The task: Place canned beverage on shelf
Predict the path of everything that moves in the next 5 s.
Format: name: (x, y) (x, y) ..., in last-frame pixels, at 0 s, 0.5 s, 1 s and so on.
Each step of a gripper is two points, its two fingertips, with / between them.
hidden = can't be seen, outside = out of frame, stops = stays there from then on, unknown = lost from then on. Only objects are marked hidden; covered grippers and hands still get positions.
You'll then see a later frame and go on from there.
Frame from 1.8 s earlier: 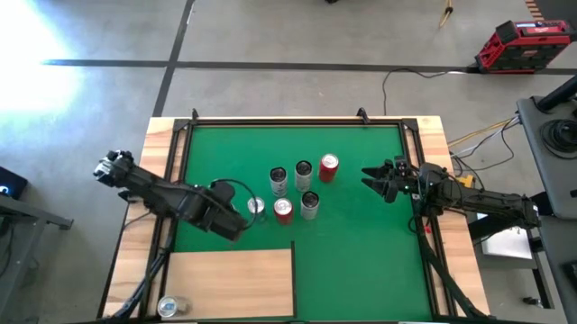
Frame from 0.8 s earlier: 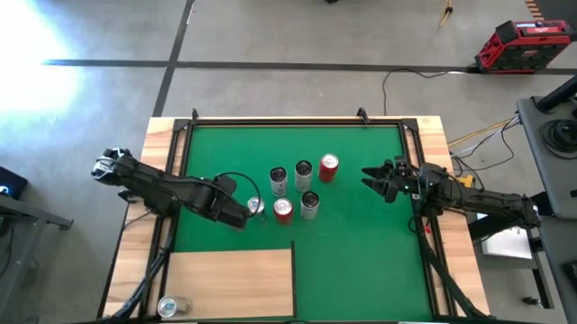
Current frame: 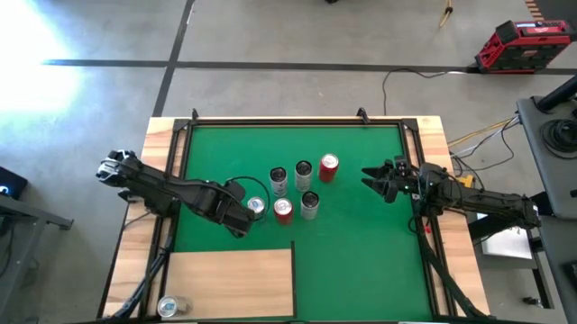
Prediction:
robot's left gripper: (223, 206)/(236, 218) (225, 202)/(235, 216) (227, 202)/(235, 216) (229, 208)/(235, 216) (230, 210)/(237, 220) (223, 199)/(235, 221) (225, 199)/(235, 222) (227, 202)/(235, 221) (225, 205)/(237, 215) (218, 210)/(234, 209) (215, 216)/(231, 212)

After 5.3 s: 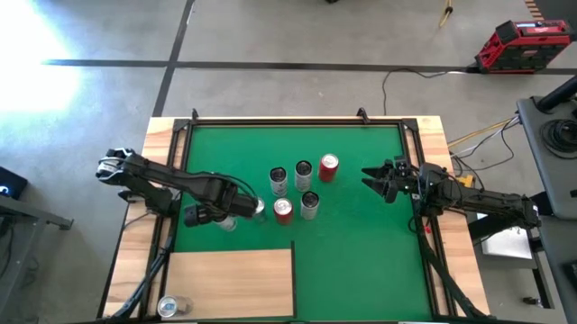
robot's left gripper: (213, 219)/(229, 215) (210, 233)/(226, 228) (194, 266)/(212, 260) (193, 299)/(212, 295) (187, 309)/(206, 306) (187, 308)/(206, 305) (188, 305)/(208, 303) (186, 306)/(208, 305) (186, 308)/(209, 307) (184, 307)/(207, 307) (181, 305)/(205, 304)

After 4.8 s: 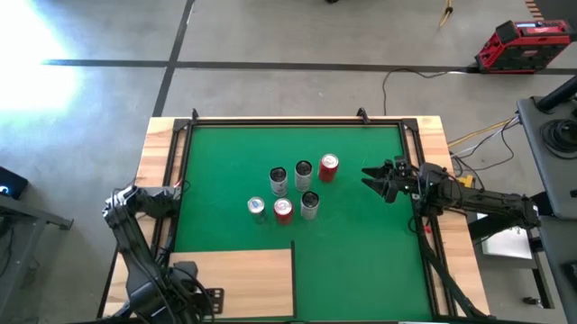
robot's left gripper: (182, 306)/(205, 306) (199, 286)/(219, 290) (235, 244)/(252, 250) (243, 216)/(260, 217) (247, 203)/(264, 202) (245, 197)/(268, 195) (247, 202)/(269, 197) (252, 207)/(264, 204) (253, 203)/(266, 205) (257, 196)/(266, 206) (262, 203)/(264, 217)

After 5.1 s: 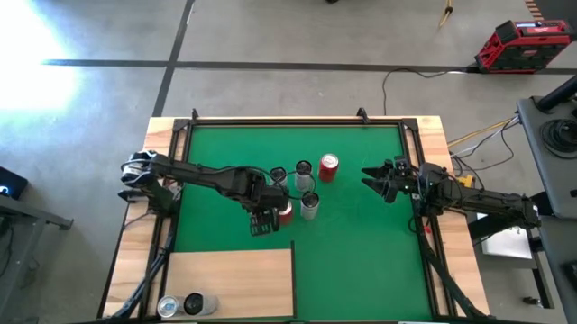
robot's left gripper: (264, 204)/(266, 218) (267, 208)/(269, 221) (269, 209)/(270, 223) (268, 209)/(270, 223) (266, 210)/(274, 229) (261, 202)/(281, 215) (252, 217)/(276, 215) (250, 220)/(275, 217) (251, 222)/(271, 219) (254, 221)/(268, 222) (253, 218)/(266, 223)

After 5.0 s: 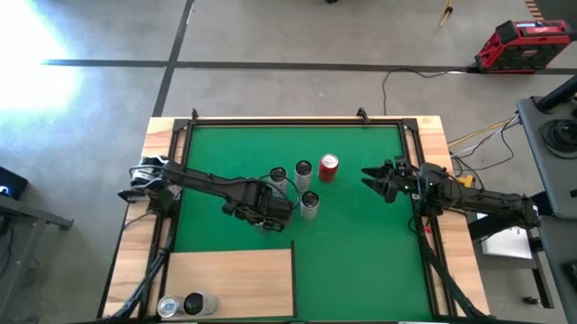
silver can with silver lid: (260, 222) (241, 225) hidden hidden hidden hidden hidden hidden hidden hidden hidden
robot's left gripper: (253, 218)/(266, 223) (233, 220)/(247, 225) (206, 239)/(220, 244) (181, 262)/(196, 266) (169, 276)/(185, 280) (164, 281)/(180, 285) (166, 282)/(181, 286) (164, 281)/(180, 285) (164, 281)/(180, 284) stops

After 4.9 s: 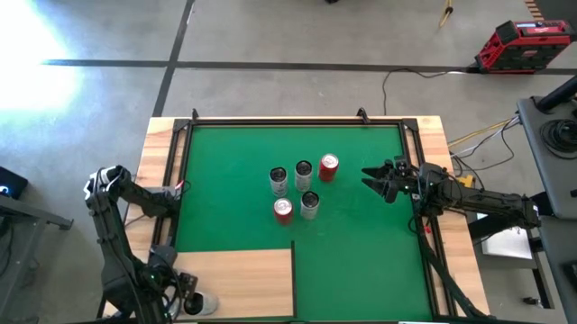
robot's left gripper: (162, 278)/(182, 283) (167, 271)/(188, 276) (170, 267)/(190, 271) (167, 270)/(187, 273) (166, 276)/(182, 277) (163, 278)/(180, 279) (165, 275)/(181, 277) (166, 274)/(183, 276) (165, 274)/(186, 277) (176, 260)/(198, 265) (221, 228)/(241, 234)

